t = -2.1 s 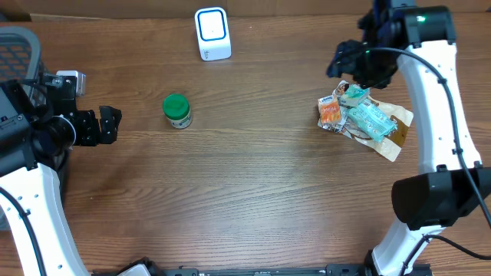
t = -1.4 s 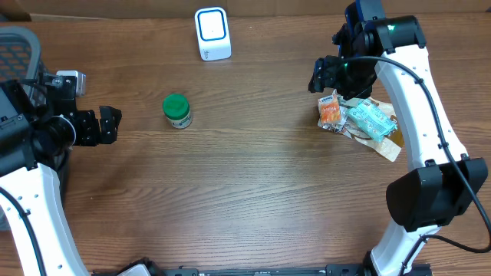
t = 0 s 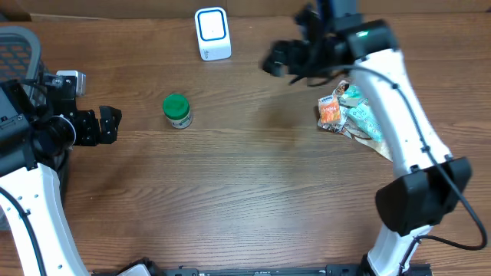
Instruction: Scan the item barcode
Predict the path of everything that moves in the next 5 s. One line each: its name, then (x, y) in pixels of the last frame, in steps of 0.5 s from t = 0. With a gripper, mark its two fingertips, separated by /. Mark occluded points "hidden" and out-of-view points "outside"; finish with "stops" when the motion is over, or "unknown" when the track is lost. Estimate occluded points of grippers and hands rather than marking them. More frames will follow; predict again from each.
small white jar with green lid: (177, 111) (177, 111) (177, 111) (177, 111) (177, 111) (181, 111) (201, 111) (222, 111) (238, 112) stops
robot's right gripper: (260, 66)/(293, 66) (185, 85)/(214, 72) (166, 106)/(192, 87) (165, 114)/(185, 89) (165, 116)/(183, 91) (169, 114)/(182, 96) (178, 116)/(191, 101) (219, 101)/(238, 94) (226, 107)/(253, 104) (228, 94)/(264, 84) (230, 79)/(266, 70)

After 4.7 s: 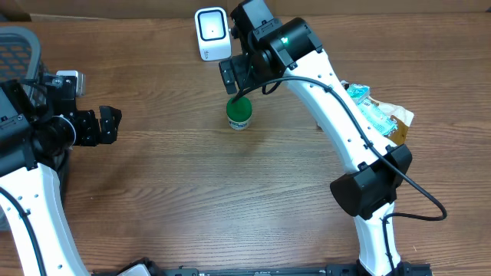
small white jar with green lid: (239, 113) (239, 113) (239, 113) (239, 113) (240, 113) (236, 115) (232, 113) (237, 98) (245, 82) (245, 72) (231, 62)
robot's right gripper: (229, 82)/(267, 71) (229, 83)/(264, 75) (223, 103)/(256, 94) (227, 109)/(257, 103) (230, 107)/(253, 108) (235, 113)/(256, 113) (216, 127)/(230, 115) (227, 104)/(234, 99) (254, 68)/(256, 68) (259, 67)/(258, 62) (226, 65)/(237, 52)

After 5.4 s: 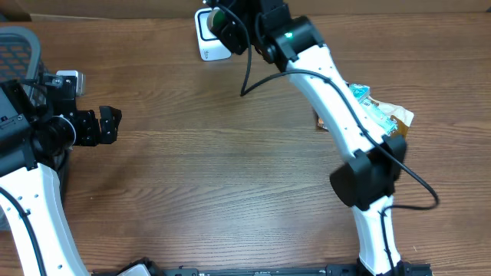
small white jar with green lid: (219, 21) hidden (219, 5) (221, 5) (216, 18) (256, 82) (292, 115) (309, 108) stops
robot's right gripper: (217, 27)/(233, 8) (211, 13)/outside (217, 14)/outside (217, 18)/outside (209, 29)/(221, 7) (250, 102)/(263, 86) (291, 120)/(309, 110) (297, 109)/(324, 98) (294, 98)/(330, 87) (312, 111)/(355, 94) (319, 99)/(364, 83)

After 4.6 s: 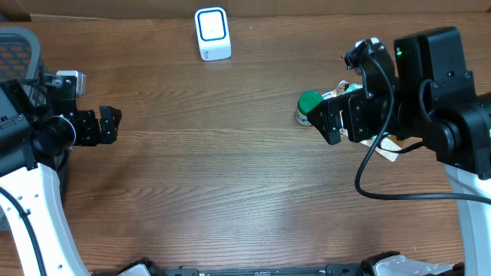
robot's left gripper: (79, 113)/(120, 113) (79, 113)/(120, 113) (79, 113)/(120, 113) (79, 113)/(120, 113) (79, 113)/(120, 113) (79, 113)/(120, 113) (79, 113)/(120, 113) (79, 113)/(120, 113) (79, 113)/(120, 113) (98, 103)/(144, 114) (89, 114)/(143, 129)
robot's right gripper: (313, 118)/(356, 101) (323, 87)/(370, 72) (359, 100)/(410, 89) (350, 146)/(396, 136) (340, 156)/(383, 145) (336, 160)/(376, 150) stops

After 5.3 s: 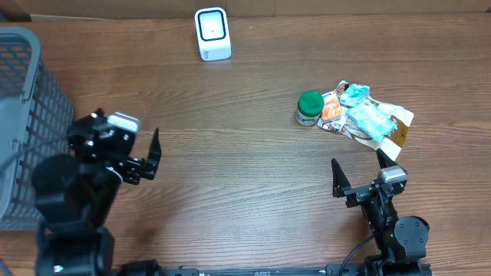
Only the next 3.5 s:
robot's left gripper: (105, 112)/(156, 129) (129, 127)/(176, 144) (135, 147)/(178, 160) (141, 155)/(181, 168) stops

